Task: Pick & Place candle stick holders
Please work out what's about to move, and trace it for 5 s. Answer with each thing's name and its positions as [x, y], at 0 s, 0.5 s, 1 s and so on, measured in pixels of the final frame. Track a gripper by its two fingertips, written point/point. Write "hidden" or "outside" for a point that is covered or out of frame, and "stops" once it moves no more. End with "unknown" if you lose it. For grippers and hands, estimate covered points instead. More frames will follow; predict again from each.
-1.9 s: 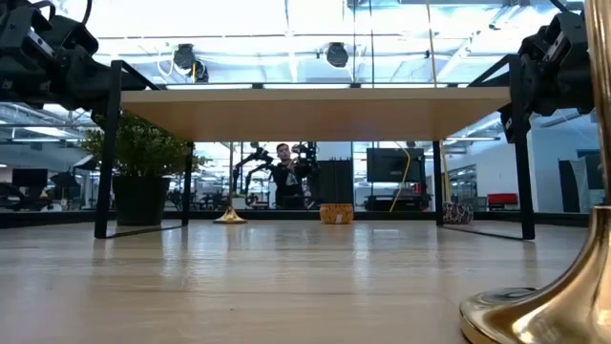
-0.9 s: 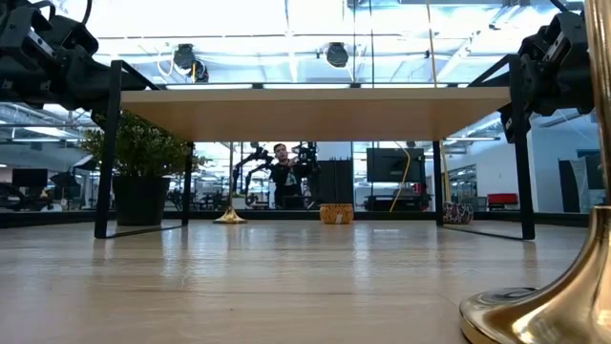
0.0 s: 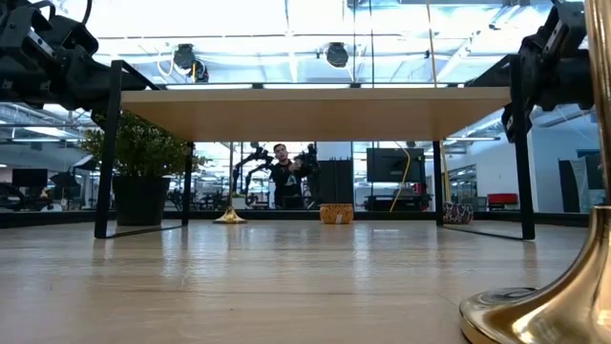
robot's left gripper: [147, 84]/[146, 83] [147, 84]/[146, 83] [159, 75]/[159, 74] outside outside outside outside outside outside outside outside
robot's right gripper: [464, 103]/[464, 103] [462, 94]/[462, 94] [459, 99]/[459, 100] [461, 73]/[461, 74] [470, 43]/[470, 44] [477, 25]/[477, 26] outside outside/[441, 6] [447, 66]/[461, 73] [452, 138]/[473, 139] [445, 161]/[464, 160]

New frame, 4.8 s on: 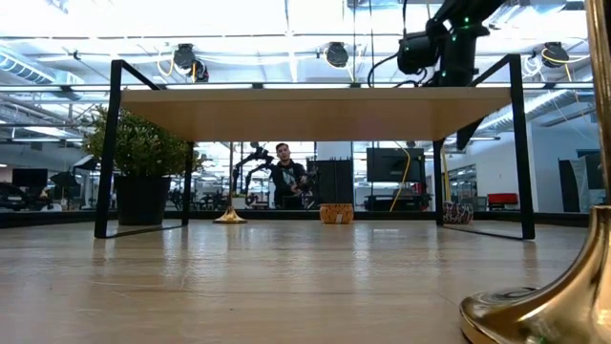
dark patterned candle holder: [457, 213] [457, 213] [457, 213] [457, 213] [456, 213] [454, 213] [454, 213] [454, 213] [451, 213] [448, 212] [432, 183]
robot's right gripper: [440, 149]/[460, 149] [460, 171]/[480, 169] [448, 177]/[480, 177] [440, 187]/[477, 187] [436, 202]/[475, 201] [437, 203]/[474, 200] [433, 202]/[471, 200] [435, 212]/[474, 210] [435, 212]/[470, 209] [436, 212]/[466, 210] [421, 182]/[450, 184]

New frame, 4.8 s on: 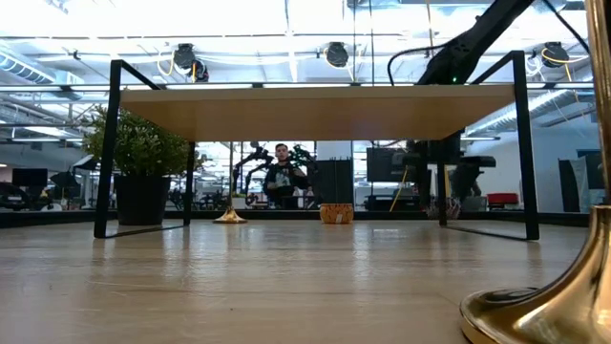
dark patterned candle holder: [443, 208] [414, 145] [412, 117] [409, 89] hidden hidden hidden hidden hidden hidden hidden
robot's right gripper: [430, 202]/[460, 202] [399, 137]/[424, 144] [383, 90]/[401, 105] [394, 75]/[402, 93] [405, 80]/[408, 96] [408, 95]/[410, 109] [406, 97]/[409, 109] [406, 97]/[414, 110] [409, 95]/[410, 109] [405, 108]/[408, 121] [407, 109]/[413, 123]

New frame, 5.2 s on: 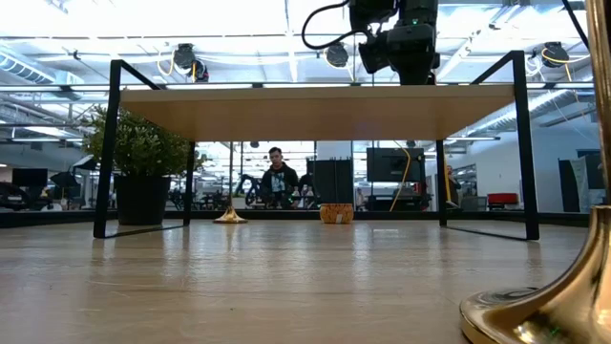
robot's left gripper: outside outside outside outside outside outside outside outside [186, 35]/[187, 35] [155, 63]/[156, 63] [192, 54]/[192, 54]
robot's right gripper: [408, 109]/[414, 122] [406, 104]/[414, 118] [382, 68]/[392, 87] [376, 78]/[397, 81] [397, 98]/[405, 101] [401, 88]/[402, 89] [404, 7]/[404, 7] outside outside outside outside

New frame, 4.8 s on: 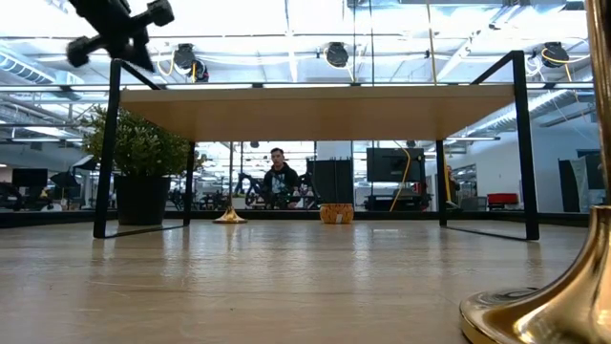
robot's left gripper: [161, 71]/[161, 71] [213, 64]/[213, 64] [209, 83]/[209, 83] [207, 98]/[208, 97] [205, 105]/[205, 104] [205, 105]/[206, 104] [211, 108]/[216, 103] [224, 126]/[236, 117] [226, 132]/[238, 124] [229, 131]/[241, 123] [229, 140]/[242, 133]

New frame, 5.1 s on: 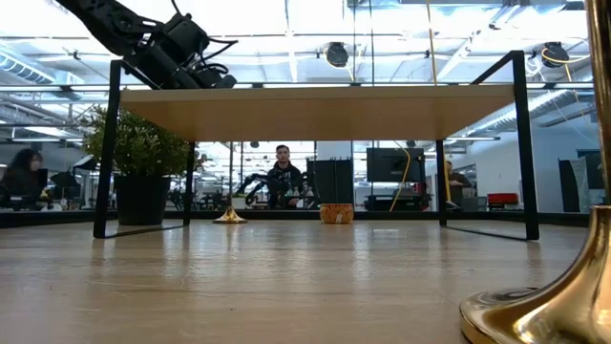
slender gold candlestick: [230, 166] [230, 166] [239, 166] [242, 161] [257, 131] [270, 92] [281, 54] [290, 25] [315, 6] [325, 1] hidden
robot's left gripper: [230, 140]/[242, 133] [233, 139]/[241, 133] [237, 136]/[238, 135] [241, 132]/[242, 131] [253, 104]/[253, 104] [263, 60]/[263, 59] [267, 20]/[268, 18] outside outside outside outside

